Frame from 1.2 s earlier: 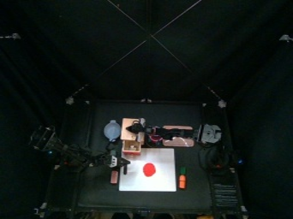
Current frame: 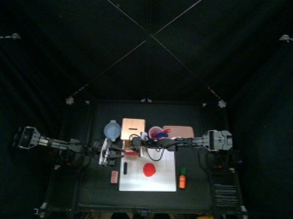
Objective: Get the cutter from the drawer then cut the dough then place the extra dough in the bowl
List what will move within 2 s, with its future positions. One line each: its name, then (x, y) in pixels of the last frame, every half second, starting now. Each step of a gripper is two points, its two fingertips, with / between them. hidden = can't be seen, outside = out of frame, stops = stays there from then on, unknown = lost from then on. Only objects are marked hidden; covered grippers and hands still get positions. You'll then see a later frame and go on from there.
right gripper: (130, 144)/(130, 150) (130, 145)/(130, 150) (129, 145)/(129, 149) (129, 145)/(129, 147) (128, 142)/(128, 144)

